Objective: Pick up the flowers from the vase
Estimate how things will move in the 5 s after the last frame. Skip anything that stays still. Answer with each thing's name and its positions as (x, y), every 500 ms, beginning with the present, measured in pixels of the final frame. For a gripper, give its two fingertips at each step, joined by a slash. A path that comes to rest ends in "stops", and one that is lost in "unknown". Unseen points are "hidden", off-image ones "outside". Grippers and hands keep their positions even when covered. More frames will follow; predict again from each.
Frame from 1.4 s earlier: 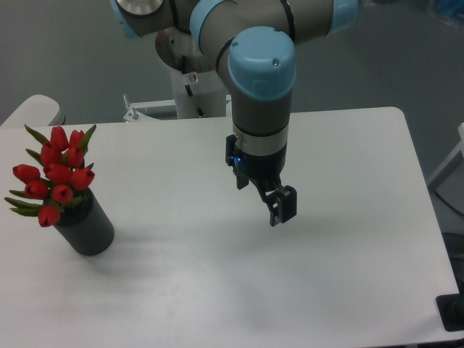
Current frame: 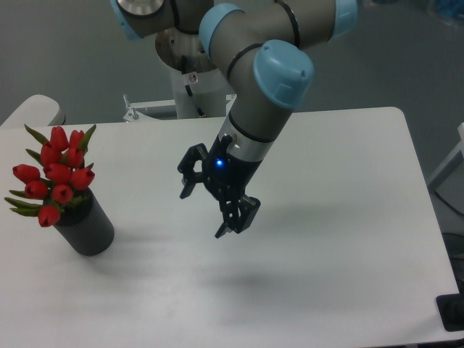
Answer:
red tulip bouquet: (57, 181) (57, 181) (57, 181) (57, 181) (57, 181) (55, 179) (50, 176) (42, 178) (37, 182) (34, 183) (29, 177)
gripper: (220, 235)/(188, 199) (189, 225)/(159, 190) (151, 209)/(125, 173) (110, 201)/(89, 163) (96, 208)/(81, 170) (80, 206)/(67, 167) (67, 203)/(58, 169) (62, 198)/(57, 179) (61, 196)/(56, 180) (60, 193)/(56, 180) (52, 190)/(48, 179)

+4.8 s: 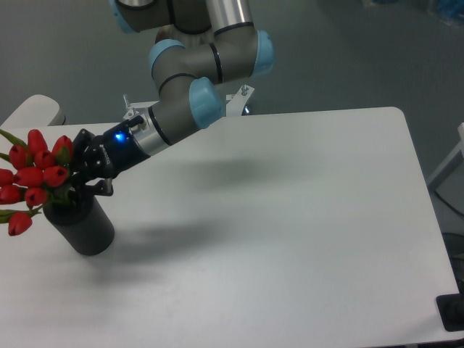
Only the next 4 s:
red tulip bouquet: (32, 182) (25, 171) (20, 160) (14, 146) (18, 137) (74, 152) (188, 196) (233, 207) (258, 213)
gripper: (57, 192)/(54, 181) (47, 184)/(43, 173) (41, 177)/(36, 165) (39, 166)/(33, 154) (27, 153)/(21, 141) (87, 164)/(79, 152) (207, 212)/(197, 202) (255, 223)/(244, 214) (262, 224)/(251, 216)

